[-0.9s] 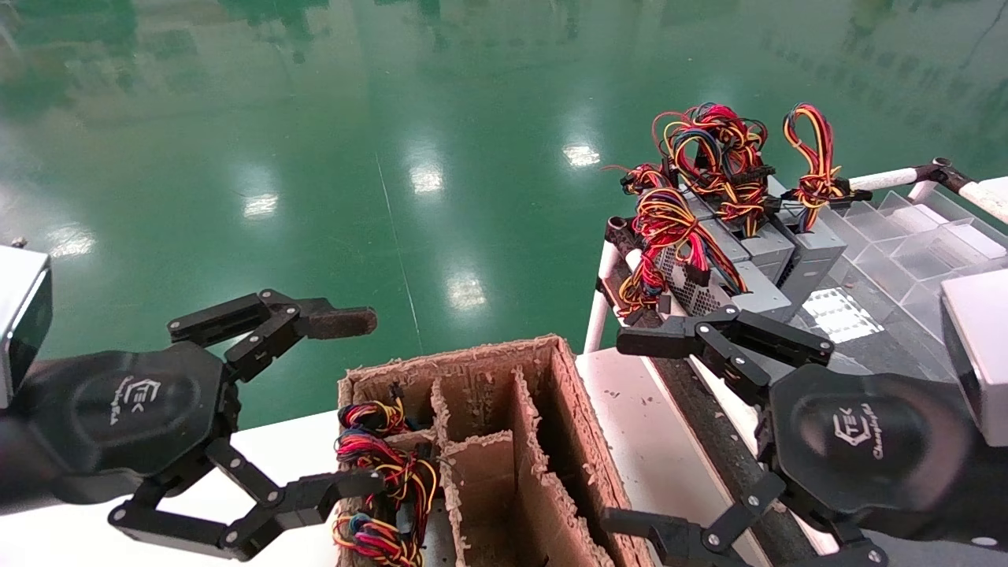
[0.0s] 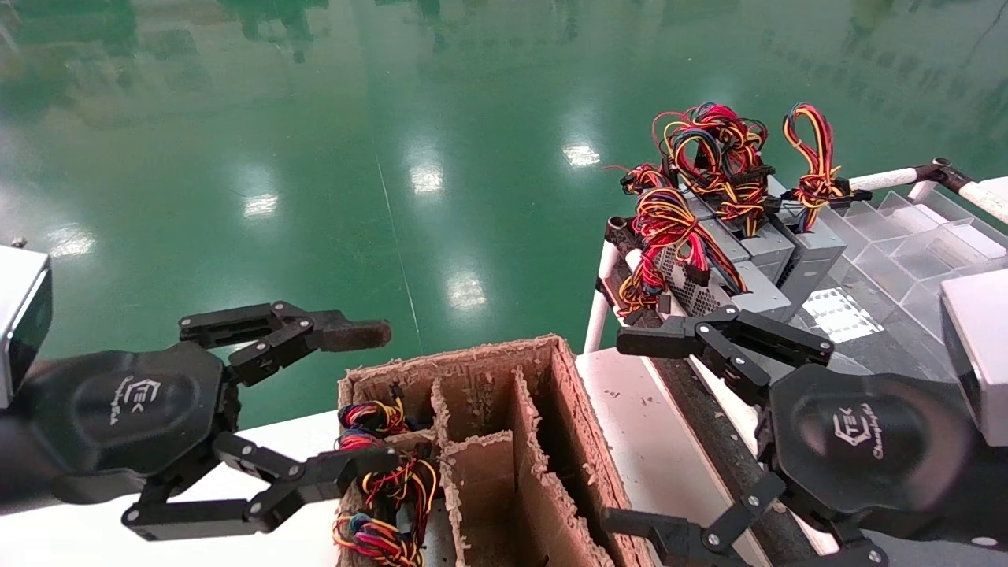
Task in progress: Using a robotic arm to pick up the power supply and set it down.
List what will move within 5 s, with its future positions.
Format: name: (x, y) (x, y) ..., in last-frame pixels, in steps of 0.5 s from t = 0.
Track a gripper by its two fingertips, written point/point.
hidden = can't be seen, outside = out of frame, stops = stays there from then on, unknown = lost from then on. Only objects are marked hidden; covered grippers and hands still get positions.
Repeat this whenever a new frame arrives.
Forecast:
robot's left gripper: (368, 402)/(367, 275) (384, 369)/(382, 298) (390, 341)/(389, 321) (390, 337)/(390, 325) (387, 356)/(386, 308) (374, 391)/(372, 281) (360, 412)/(360, 268) stops
robot's right gripper: (612, 522)/(617, 383) (612, 522)/(617, 383) (612, 522)/(617, 383) (605, 526)/(610, 390) outside/(574, 444) outside/(461, 551) outside/(399, 537) outside/(389, 527) outside/(383, 532) outside/(378, 538) outside/(368, 547)

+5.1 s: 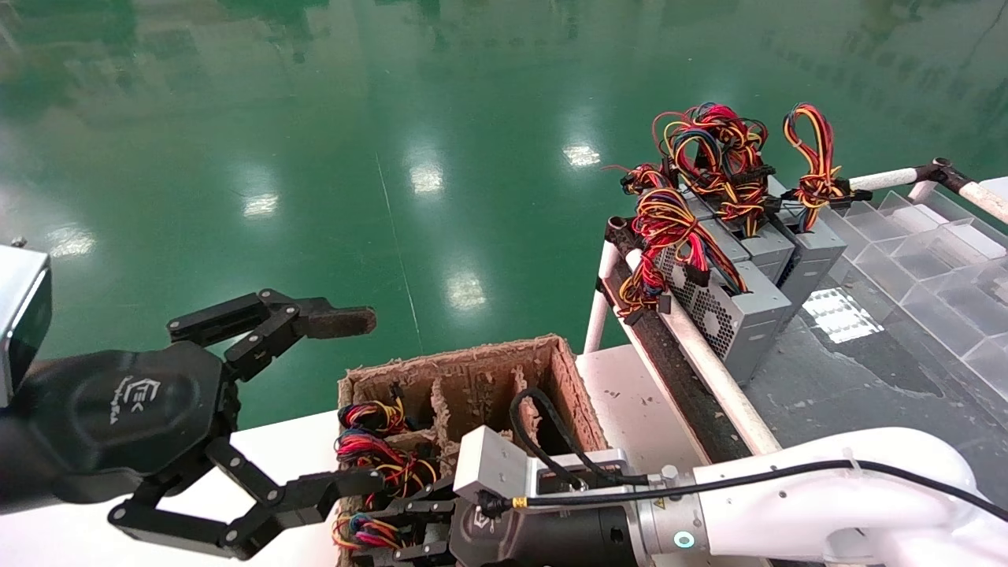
grey power supply with cable bundle: (394, 551) (412, 541) (451, 456) (583, 343) (735, 325) (827, 343) (877, 359) (864, 344) (811, 308) (787, 293) (791, 301)
robot's right gripper: outside/(365, 551) (362, 547)/(367, 532) (423, 385)/(428, 374) (582, 213)/(587, 203) (767, 210)/(772, 200) (904, 238)/(911, 229) (941, 260)/(948, 252) (876, 256)/(882, 248) (797, 214)/(803, 207) (751, 208)/(756, 201) (752, 227)/(759, 216)

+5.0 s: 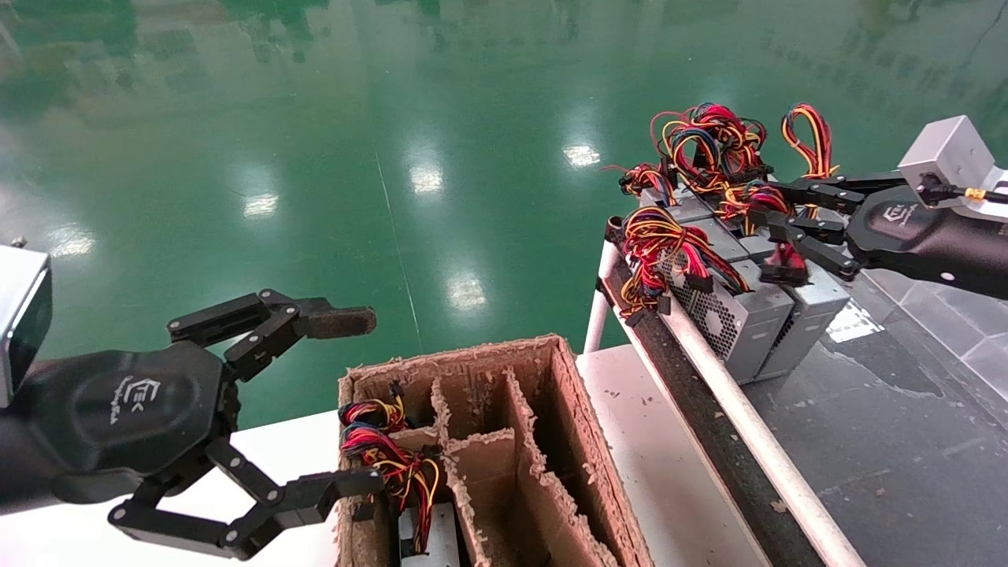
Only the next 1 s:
robot's right gripper: (752, 227)/(759, 216) (765, 214)/(786, 186) (769, 194)/(809, 141)

